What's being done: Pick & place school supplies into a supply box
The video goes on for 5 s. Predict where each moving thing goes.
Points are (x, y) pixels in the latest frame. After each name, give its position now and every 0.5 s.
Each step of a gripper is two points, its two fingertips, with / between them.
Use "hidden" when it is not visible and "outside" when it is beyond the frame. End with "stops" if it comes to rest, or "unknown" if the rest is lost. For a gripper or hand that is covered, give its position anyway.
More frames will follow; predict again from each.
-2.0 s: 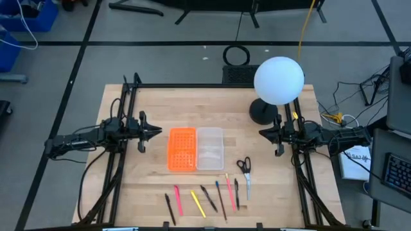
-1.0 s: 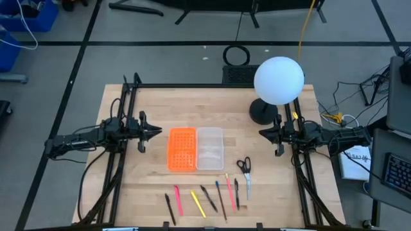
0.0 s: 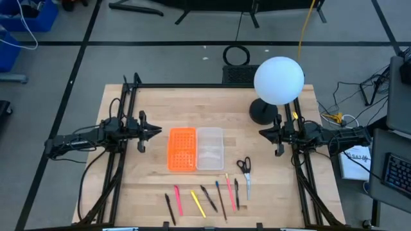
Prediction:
robot's right gripper: (258, 132)/(258, 132) (263, 121)/(263, 121) (231, 116)/(231, 116) (220, 143)/(220, 143) (240, 153)/(240, 153) (246, 159)/(252, 154) (243, 161)/(249, 157) (240, 163)/(246, 160) (242, 163)/(247, 160) (245, 166)/(249, 164) (246, 165)/(247, 164)

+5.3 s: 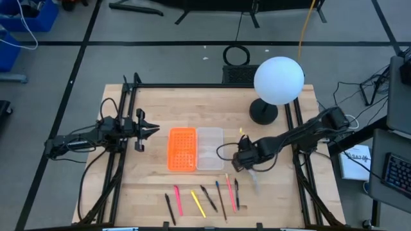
black-handled scissors: (250, 170) (237, 155) (219, 140) (214, 140) stops
robot's right gripper: (243, 160)/(244, 159) (229, 141)/(230, 141) (210, 129)/(211, 129) (207, 132)/(208, 131) (206, 130)/(207, 129) (207, 131)/(208, 131) (209, 132)/(210, 131) (210, 131)/(212, 131) (210, 131)/(212, 129) (204, 125)/(206, 123) (216, 116)/(216, 116)

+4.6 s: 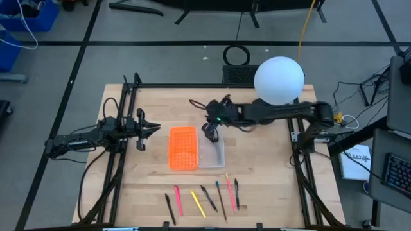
robot's left gripper: (160, 125)/(160, 127) (160, 121)/(160, 123) (159, 117)/(160, 120) (157, 112)/(158, 114) (164, 124)/(164, 125) (176, 147)/(175, 149) (185, 195)/(184, 198) (177, 208)/(175, 211) (175, 209)/(171, 212) (178, 206)/(171, 212) (175, 208)/(168, 213)
robot's right gripper: (205, 115)/(207, 113) (219, 116)/(219, 116) (224, 121)/(224, 120) (232, 118)/(232, 118) (235, 120)/(235, 120) (235, 123)/(235, 123) (235, 124)/(235, 124) (234, 124)/(234, 124) (234, 124)/(234, 124) (235, 124)/(235, 124) (237, 132)/(237, 132)

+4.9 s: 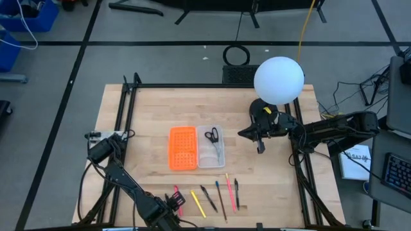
black pen: (170, 209) (170, 209) (169, 210) (170, 207) (179, 186) hidden hidden hidden hidden hidden hidden
robot's left gripper: (175, 208)/(168, 213) (174, 207)/(167, 213) (171, 212)/(170, 212) (172, 206)/(171, 206) (178, 190)/(176, 190) (205, 156)/(205, 156) (210, 144)/(209, 144) (210, 144)/(209, 145) stops

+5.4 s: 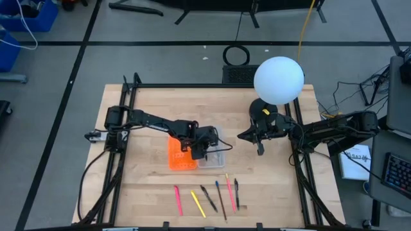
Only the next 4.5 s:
robot's left gripper: (207, 148)/(205, 148) (209, 146)/(205, 147) (214, 149)/(210, 152) (171, 173)/(169, 180) (173, 164)/(174, 170) (170, 161)/(170, 161) (172, 162)/(172, 162) (175, 153)/(175, 155) stops
robot's right gripper: (236, 135)/(236, 135) (236, 135)/(236, 135) (236, 136)/(236, 136) (236, 136)/(236, 136) (236, 135)/(236, 134) (236, 135)/(236, 135) (236, 133)/(236, 133) (225, 142)/(225, 142) (218, 180)/(218, 180) (229, 184)/(232, 181)

